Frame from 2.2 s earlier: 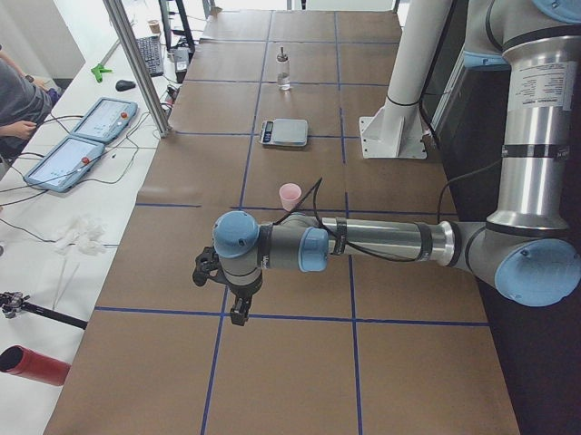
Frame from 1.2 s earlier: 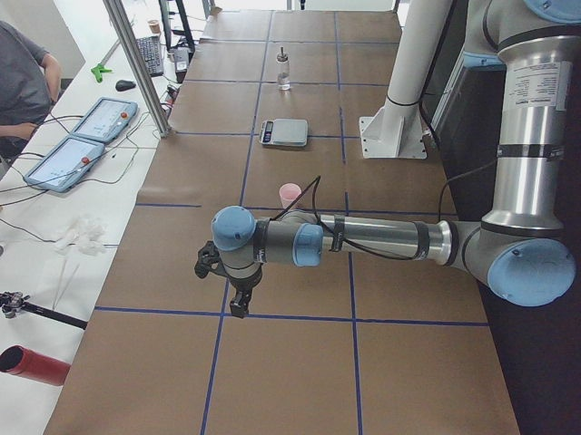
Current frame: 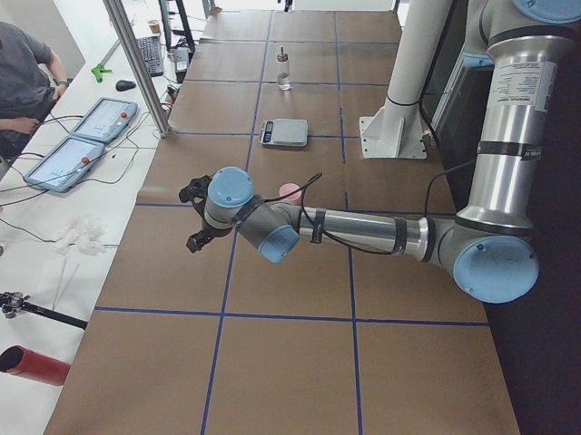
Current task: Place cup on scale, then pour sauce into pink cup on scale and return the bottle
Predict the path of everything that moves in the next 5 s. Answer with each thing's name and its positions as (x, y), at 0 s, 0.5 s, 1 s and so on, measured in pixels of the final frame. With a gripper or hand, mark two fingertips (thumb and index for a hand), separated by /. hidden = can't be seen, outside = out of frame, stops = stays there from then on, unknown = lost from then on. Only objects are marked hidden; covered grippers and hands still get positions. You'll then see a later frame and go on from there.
pink cup: (290, 197) (290, 197) (290, 197) (290, 197) (289, 197) (288, 190) (286, 181) (282, 149) (280, 126) stops
left gripper: (191, 251)/(194, 242) (218, 236)/(222, 228) (246, 221)/(250, 213) (274, 206)/(278, 199) (288, 209)/(290, 201) (290, 201)/(291, 194) (290, 190)/(291, 185) (285, 155)/(286, 150) (282, 130)/(283, 124) stops
hand on the left: (35, 121)/(40, 126) outside outside outside (20, 132)/(18, 140) (16, 133)/(15, 141) (12, 135)/(12, 142) (22, 131)/(21, 139) (33, 128)/(32, 137) (39, 128)/(38, 136) (35, 128)/(33, 136)
hand on the right: (55, 92)/(54, 100) outside outside outside (64, 77)/(62, 82) (63, 77)/(61, 82) (62, 77)/(60, 82) (66, 76)/(67, 82) outside outside outside

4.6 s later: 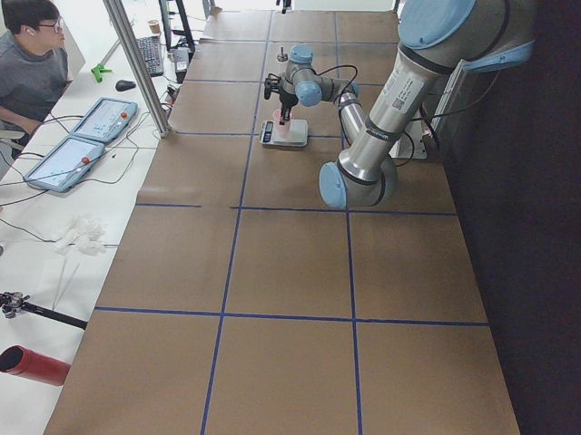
left gripper: (282, 124)/(283, 119) (281, 127)/(282, 120) (279, 131)/(282, 122) (250, 172)/(253, 162) (212, 223)/(217, 213) (213, 264)/(218, 255) (219, 305)/(225, 296) (226, 311)/(232, 302) (234, 315)/(239, 306) (238, 317)/(243, 308) (238, 317)/(243, 308)
right gripper: (283, 14)/(285, 11) (283, 14)/(285, 11) (283, 14)/(285, 12) (285, 23)/(285, 20) (287, 35)/(286, 30) (294, 47)/(292, 40) (301, 60)/(299, 51) (298, 70)/(296, 60) (295, 80)/(292, 69) (291, 84)/(288, 73) (287, 81)/(284, 70)
hand on the left: (40, 128)/(39, 136) (35, 128)/(32, 136) (29, 128)/(26, 135) (24, 124)/(21, 132) (18, 119)/(16, 129) outside outside outside outside outside outside

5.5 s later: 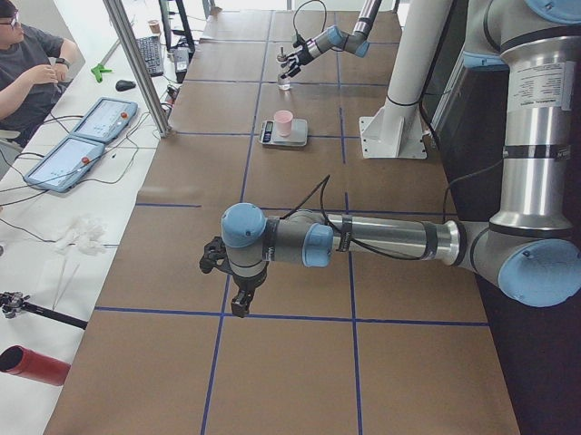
clear glass sauce bottle: (283, 71) (283, 70) (282, 69) (281, 65) (277, 66) (273, 67) (271, 72) (269, 81) stops
left gripper: (238, 317)/(243, 308) (238, 317)/(243, 308) (238, 317)/(244, 308) (241, 319)/(246, 310) (247, 319)/(252, 310) (253, 319)/(257, 311) stops
right gripper: (282, 77)/(281, 66) (280, 75)/(279, 66) (279, 72)/(278, 65) (276, 69)/(276, 62) (273, 72)/(274, 61) (270, 75)/(272, 61) (268, 81)/(269, 65) (268, 89)/(266, 74) stops
hand on the left: (53, 70)/(59, 76) (62, 60)/(69, 66) (70, 50)/(77, 54) (36, 30)/(32, 28) (31, 30)/(24, 25) (27, 30)/(19, 24) (29, 29)/(22, 22) (38, 26)/(33, 19) (38, 29)/(34, 22) (32, 36)/(28, 28) (28, 38)/(24, 29)
hand on the right: (55, 73)/(55, 82) (59, 75)/(58, 83) (61, 76)/(61, 85) (63, 82)/(61, 89) (61, 83)/(59, 90) (58, 84)/(56, 91) (56, 84)/(54, 92) outside outside outside outside

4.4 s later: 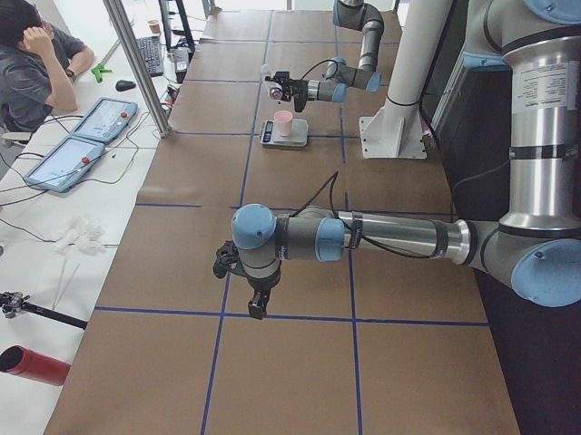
hand on the left: (33, 35)/(28, 28) (28, 38)/(24, 29) (25, 40)/(21, 29) (26, 40)/(22, 29) (26, 41)/(23, 29) (20, 43)/(17, 33) (18, 44)/(15, 35) (31, 43)/(29, 31) (33, 43)/(32, 29) (26, 43)/(25, 28) (23, 43)/(22, 29)

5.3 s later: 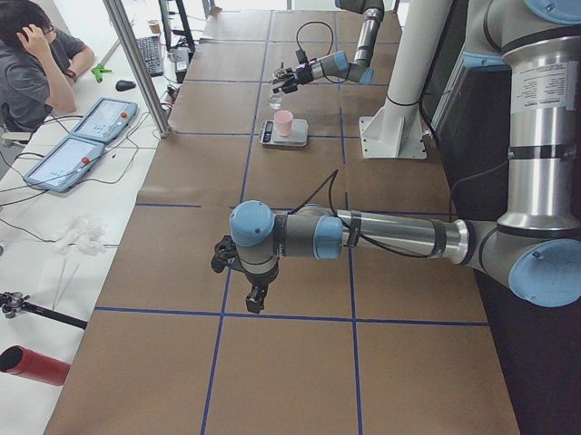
clear glass sauce bottle: (276, 90) (277, 81) (279, 76) (282, 71) stops
right gripper: (273, 91)/(272, 82) (273, 82)/(273, 73) (275, 79)/(275, 70) (278, 75)/(277, 67) (279, 75)/(278, 66) (279, 75)/(278, 67) (279, 75)/(279, 67) (279, 75)/(279, 67) (279, 75)/(279, 67) (280, 75)/(278, 66) (280, 75)/(277, 62)
hand on the left: (23, 42)/(22, 29) (26, 40)/(22, 32) (24, 41)/(20, 30) (21, 42)/(19, 27) (24, 41)/(22, 27) (29, 40)/(27, 27) (34, 38)/(32, 27) (36, 38)/(35, 27) (37, 39)/(38, 26) (43, 39)/(44, 27) (53, 38)/(55, 29)

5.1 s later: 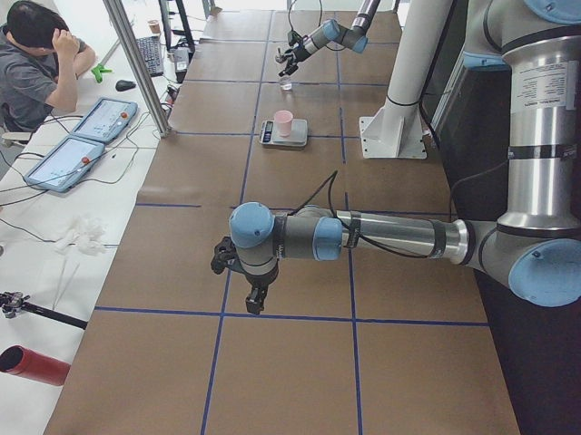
right gripper: (281, 75)/(277, 62) (281, 75)/(278, 61) (284, 73)/(281, 60) (291, 71)/(289, 59) (299, 69)/(296, 57) (302, 63)/(300, 52) (297, 48)/(294, 38) (292, 34)/(288, 24) outside outside outside
hand on the left: (55, 38)/(57, 30) (66, 40)/(67, 32) (72, 41)/(72, 33) (68, 40)/(68, 31) (65, 40)/(64, 29) (63, 39)/(62, 28) (62, 40)/(62, 29) (62, 41)/(63, 29) (76, 42)/(79, 30) (75, 41)/(78, 30) (68, 40)/(68, 30)

